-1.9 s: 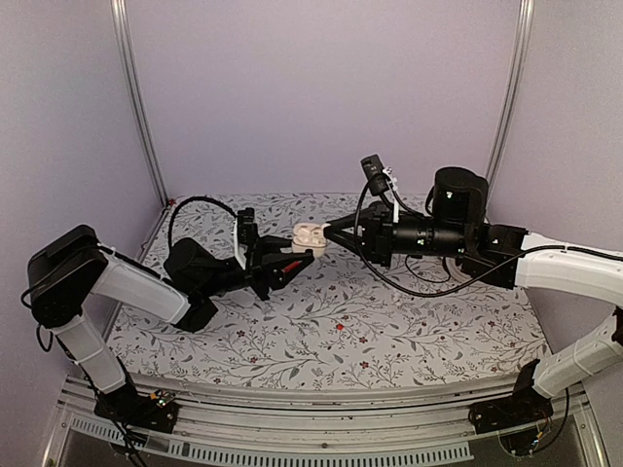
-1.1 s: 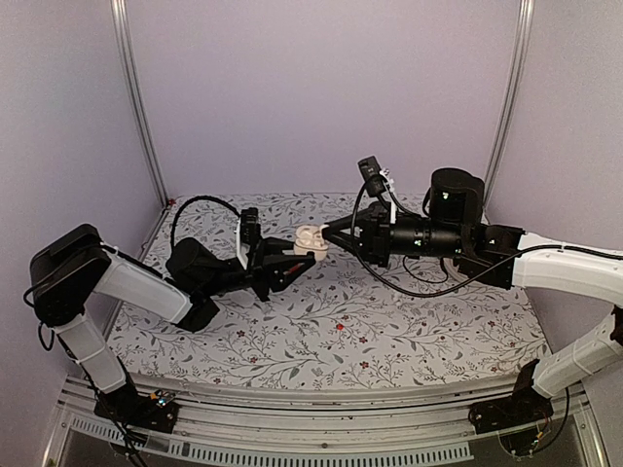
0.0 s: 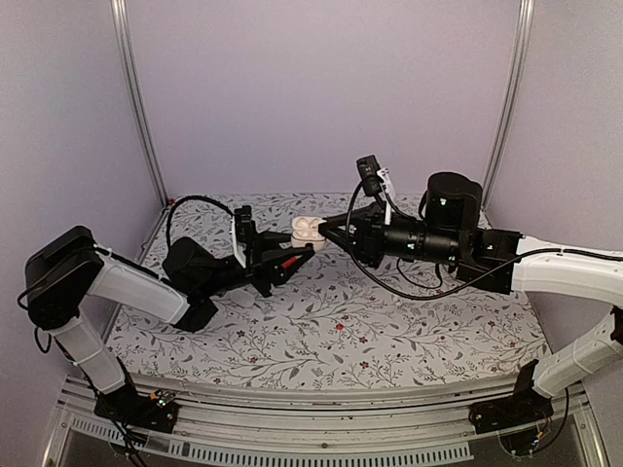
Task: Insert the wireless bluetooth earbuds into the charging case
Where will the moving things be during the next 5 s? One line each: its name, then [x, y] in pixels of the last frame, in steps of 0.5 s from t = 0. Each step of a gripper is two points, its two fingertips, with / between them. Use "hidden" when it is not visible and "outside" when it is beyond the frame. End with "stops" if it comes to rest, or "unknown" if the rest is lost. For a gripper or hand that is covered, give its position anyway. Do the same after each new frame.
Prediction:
white charging case: [308, 233] [307, 223] [308, 221] [308, 221] [309, 220] [310, 222] stops
robot's left gripper: [312, 241]/[313, 251] [311, 229]/[316, 240] [311, 228]/[316, 238] [310, 225]/[315, 235] [311, 227]/[317, 236] [313, 230]/[318, 240] stops
robot's right gripper: [321, 228]/[324, 224] [319, 219]/[324, 216] [317, 219]/[325, 214] [313, 231]/[323, 224] [315, 240]/[328, 231] [343, 234]/[353, 230] [337, 217]/[349, 215] [336, 219]/[348, 217] [335, 223]/[347, 220] stops

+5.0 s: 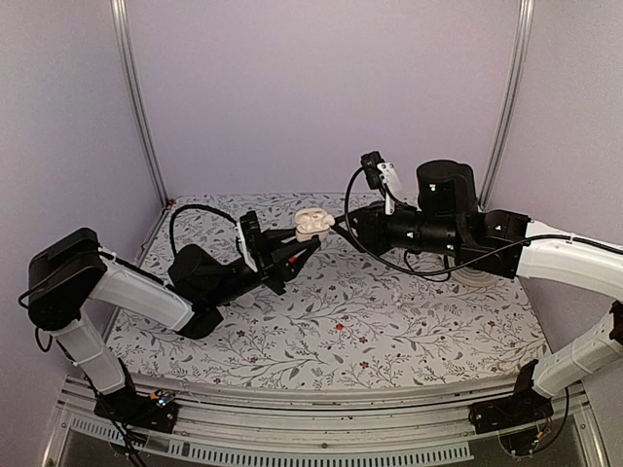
white charging case: [312, 225] [312, 224] [312, 224] [313, 224] [314, 223] [316, 222] [317, 224] [318, 226] [319, 237] stops
white earbud: [329, 220] [329, 219] [329, 220] [330, 220] [330, 219] [331, 218] [333, 220] [334, 223] [335, 236] stops
robot's left gripper: [314, 231]/[319, 241] [314, 230]/[319, 240] [314, 231]/[319, 240] [315, 230]/[321, 240] [316, 229]/[321, 239] [318, 228]/[323, 237] [321, 230]/[326, 240] [320, 231]/[325, 241] [321, 244]/[324, 253] stops
robot's right gripper: [332, 223]/[345, 219] [332, 227]/[346, 223] [334, 223]/[349, 218] [331, 221]/[346, 216] [332, 224]/[347, 219] [333, 225]/[349, 219] [334, 232]/[351, 225] [333, 241]/[354, 231] [362, 227]/[369, 223] [347, 231]/[350, 229] [344, 235]/[346, 234]

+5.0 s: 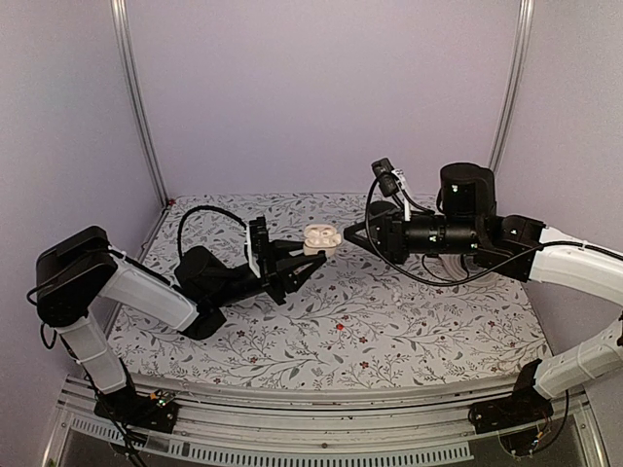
white charging case: [320, 240] [319, 239] [318, 238] [317, 238] [316, 236] [316, 235] [316, 233] [315, 232] [316, 231] [307, 230] [283, 228]
white earbud: [336, 238] [334, 237] [332, 236] [330, 235] [329, 232] [330, 230] [330, 229] [329, 228] [326, 228] [315, 228] [291, 227]
robot's left gripper: [321, 246]/[324, 256] [321, 246]/[324, 256] [321, 245]/[324, 255] [320, 244]/[323, 254] [319, 242]/[323, 251] [319, 240]/[323, 249] [319, 240]/[323, 250] [318, 238]/[322, 248] [318, 236]/[323, 246] [319, 237]/[325, 247] [292, 237]/[297, 246]
robot's right gripper: [344, 236]/[345, 235] [341, 240]/[342, 239] [338, 239]/[339, 238] [335, 240]/[338, 238] [332, 239]/[337, 236] [333, 238]/[339, 235] [333, 238]/[339, 235] [331, 236]/[336, 233] [329, 237]/[332, 236] [327, 238]/[331, 237] [362, 240]/[373, 240]

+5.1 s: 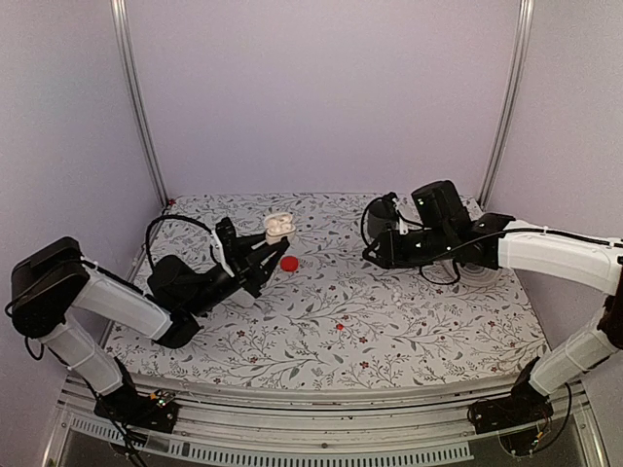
white charging case: [279, 228] [221, 211] [190, 203] [190, 205] [192, 206] [194, 207] [211, 213] [234, 220] [260, 233] [287, 247] [308, 256]
white earbud: [287, 227] [229, 208] [197, 199] [197, 201] [199, 202] [201, 204] [217, 210] [241, 218] [266, 232] [295, 247] [316, 257]
robot's left gripper: [281, 234]/[287, 242] [217, 216]/[225, 221] [194, 210]/[201, 213] [195, 211]/[202, 215] [196, 212]/[203, 216] [199, 214]/[206, 218] [200, 215]/[207, 218] [216, 221]/[223, 225] [262, 243]/[268, 251] [290, 263]/[294, 272] [307, 262]/[310, 272]
robot's right gripper: [364, 255]/[375, 255] [313, 251]/[326, 250] [262, 261]/[273, 258] [247, 271]/[259, 264] [245, 280]/[256, 272] [246, 283]/[254, 276] [249, 282]/[253, 279] [283, 281]/[287, 278] [320, 269]/[324, 267] [335, 258]/[338, 257] [338, 258]/[341, 256]

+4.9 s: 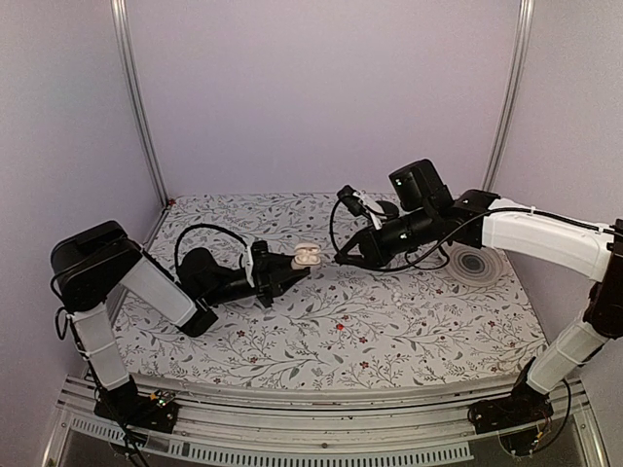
white charging case: [306, 256] [317, 262] [322, 283] [327, 292] [332, 301] [336, 306] [336, 308] [323, 299] [320, 291] [319, 290] [317, 287]
white earbud: [313, 257] [324, 263] [329, 285] [334, 295] [339, 304] [343, 310] [343, 312] [331, 301] [328, 292] [327, 292] [325, 289]
robot's left gripper: [306, 261]/[309, 271] [316, 265]/[319, 275] [321, 286]/[325, 296] [324, 291]/[327, 300] [331, 307]/[331, 316] [335, 311]/[332, 319] [335, 314]/[332, 321] [321, 306]/[320, 312] [320, 296]/[319, 303] stops
robot's right gripper: [338, 259]/[341, 257] [337, 254]/[340, 252] [329, 272]/[331, 272] [333, 281]/[336, 280] [337, 286]/[340, 285] [336, 288]/[339, 286] [339, 284]/[342, 283] [397, 315]/[407, 312] [409, 351]/[421, 352] [408, 355]/[418, 358] [405, 350]/[416, 356]

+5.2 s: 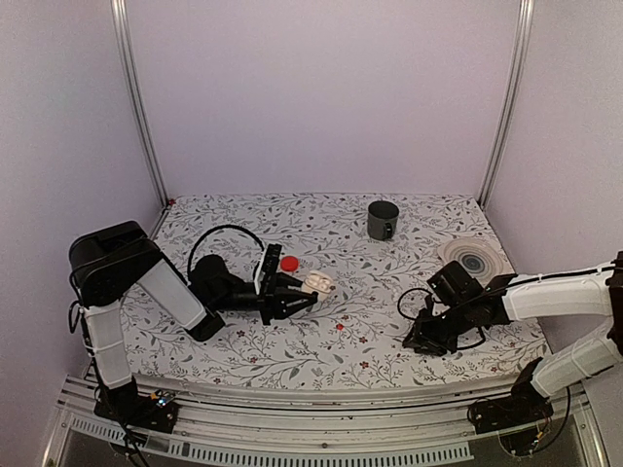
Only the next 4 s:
robot's right gripper: [404, 344]/[415, 349] [399, 332]/[411, 336] [401, 343]/[412, 345] [396, 344]/[406, 345] [396, 340]/[408, 341] [392, 337]/[404, 335] [393, 343]/[406, 340] [394, 346]/[406, 342] [393, 349]/[405, 344]

